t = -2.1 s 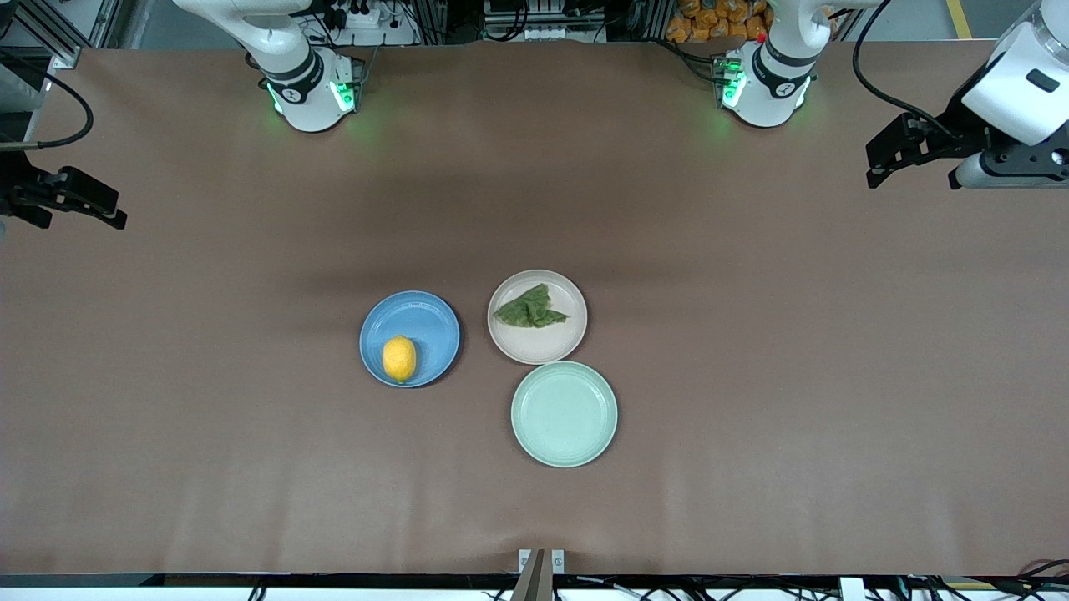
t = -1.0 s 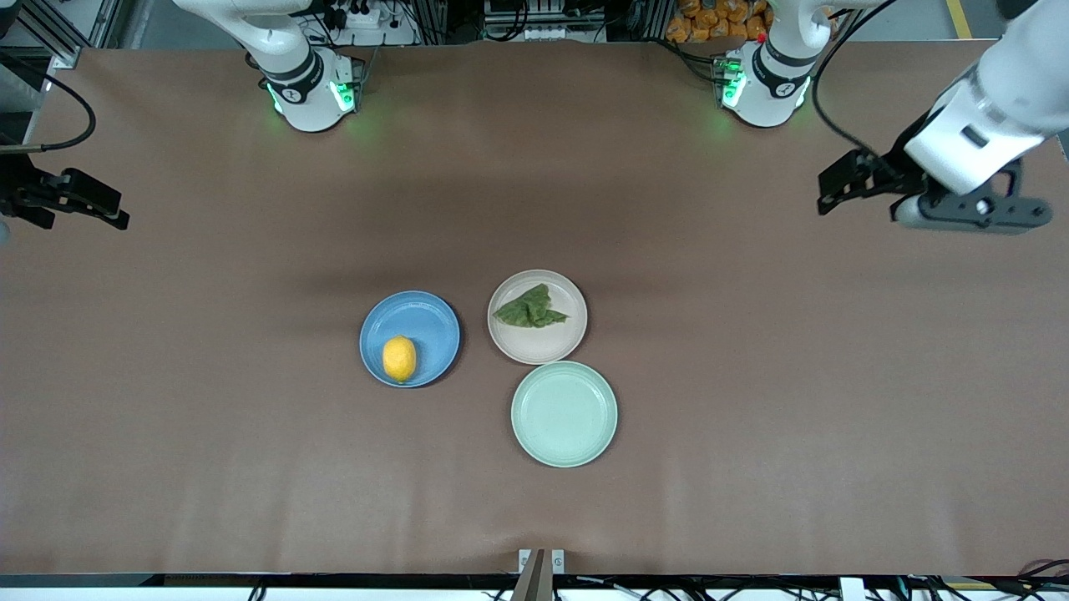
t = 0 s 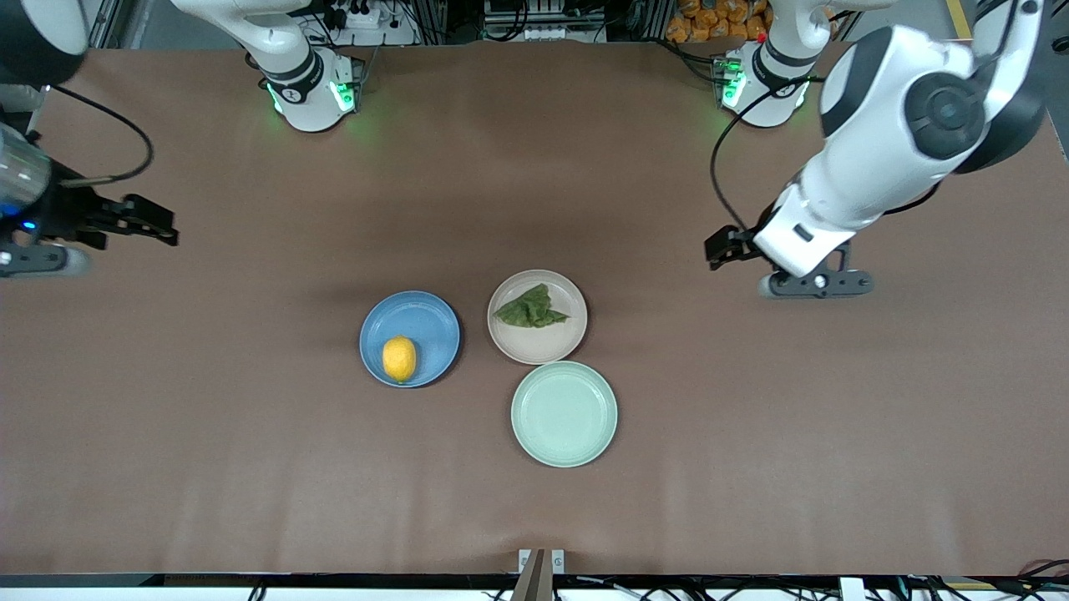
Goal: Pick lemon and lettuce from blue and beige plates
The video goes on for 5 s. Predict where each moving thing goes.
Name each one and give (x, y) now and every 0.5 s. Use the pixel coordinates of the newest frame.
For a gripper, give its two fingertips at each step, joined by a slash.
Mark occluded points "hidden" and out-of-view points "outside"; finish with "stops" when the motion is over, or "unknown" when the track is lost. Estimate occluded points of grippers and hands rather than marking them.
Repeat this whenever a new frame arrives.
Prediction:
yellow lemon: (399, 357) (399, 357) (399, 357) (399, 357) (399, 357) (399, 357) (399, 357) (399, 357) (399, 357) (386, 359) (338, 365)
robot's left gripper: (713, 266)/(770, 265) (653, 285)/(705, 277) (609, 304)/(656, 286) (570, 315)/(612, 292) (533, 328)/(572, 306) (516, 327)/(553, 306) (511, 327)/(549, 309) stops
robot's right gripper: (110, 244)/(176, 239) (187, 283)/(247, 275) (257, 319)/(313, 313) (302, 347)/(354, 342) (343, 362)/(390, 358) (367, 358)/(412, 356) (376, 359)/(419, 357) (382, 361)/(422, 359) (392, 361)/(417, 360) (383, 357)/(410, 356) (328, 366)/(357, 366)

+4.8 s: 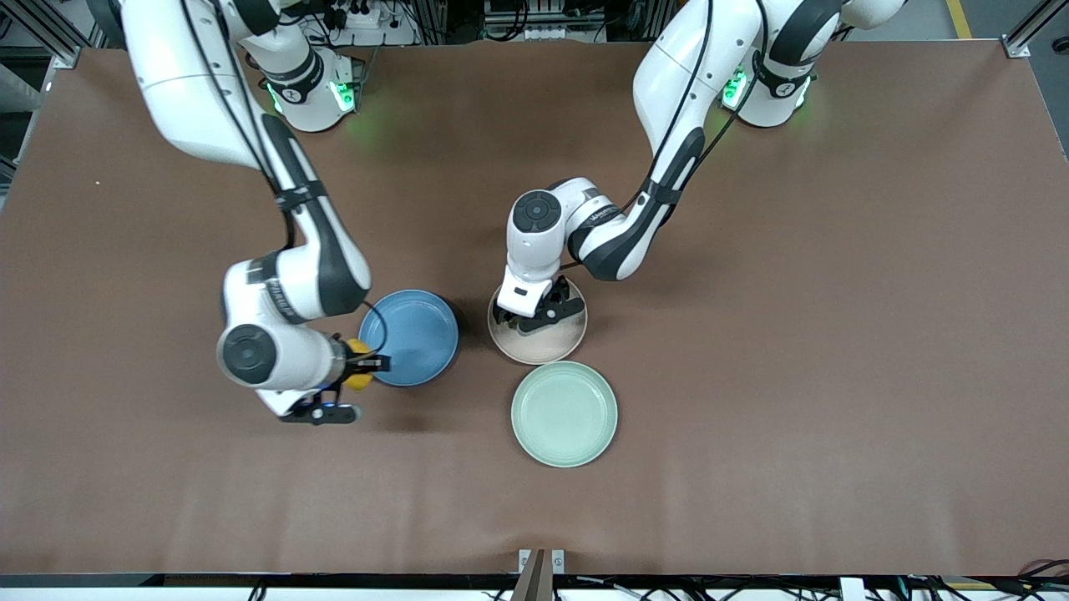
yellow lemon: (356, 364) (298, 366) (240, 369) (219, 363) (203, 356) (216, 336) (238, 321) (250, 324) stops
green lettuce leaf: (529, 309) (529, 307) (529, 304) hidden hidden hidden (746, 367) (789, 375) (770, 389) (760, 395) (759, 393)
robot's left gripper: (509, 324)/(548, 309) (519, 320)/(531, 316) (525, 310)/(527, 309) (546, 316)/(548, 315) (593, 333)/(595, 332) (664, 359)/(665, 358) (752, 384)/(754, 383) (800, 389)/(802, 389) (778, 389)/(808, 386) (760, 371)/(808, 363) (755, 328)/(804, 320)
robot's right gripper: (350, 364)/(378, 364) (275, 370)/(305, 368) (231, 370)/(262, 368) (218, 370)/(249, 369) (197, 363)/(228, 361) (214, 336)/(243, 335) (235, 321)/(262, 320) (247, 329)/(273, 328) (252, 332)/(277, 332) (240, 333)/(280, 332) (216, 335)/(260, 333)

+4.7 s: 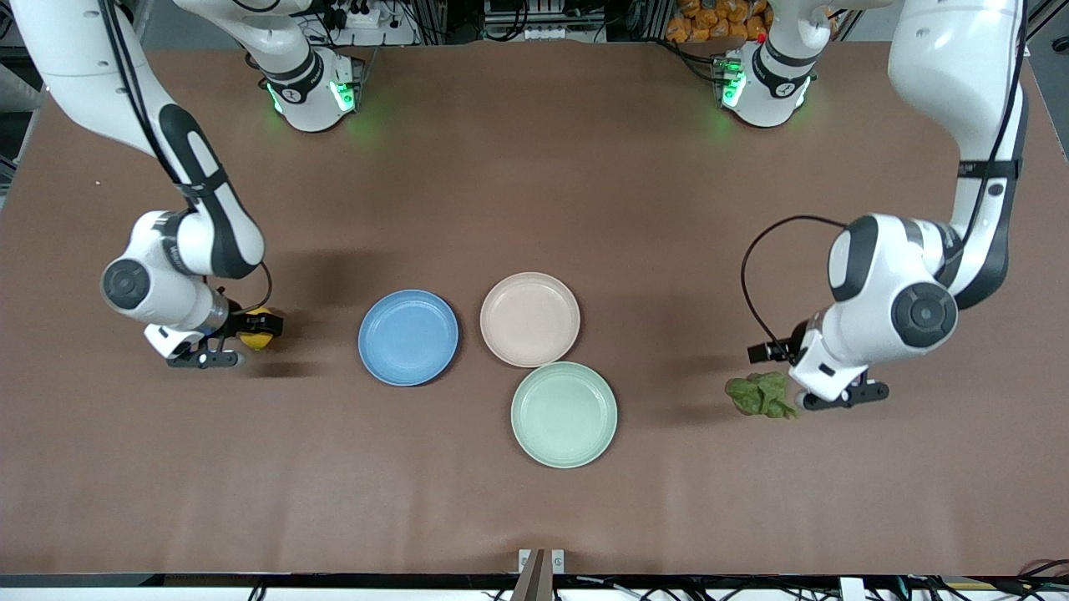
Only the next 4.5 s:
robot's left gripper: (757, 357)/(805, 349) (758, 317)/(808, 309) (780, 273)/(833, 263) (799, 247)/(856, 237) (834, 242)/(899, 241) (859, 228)/(930, 231) (873, 191)/(949, 200) (874, 197)/(949, 206) (878, 202)/(953, 210) (881, 203)/(956, 211)
robot's right gripper: (235, 332)/(277, 331) (207, 335)/(252, 333) (156, 322)/(209, 319) (104, 316)/(165, 312) (73, 276)/(138, 272) (88, 252)/(151, 248) (73, 254)/(138, 250) (40, 244)/(110, 240) (38, 236)/(108, 233) (40, 222)/(109, 219)

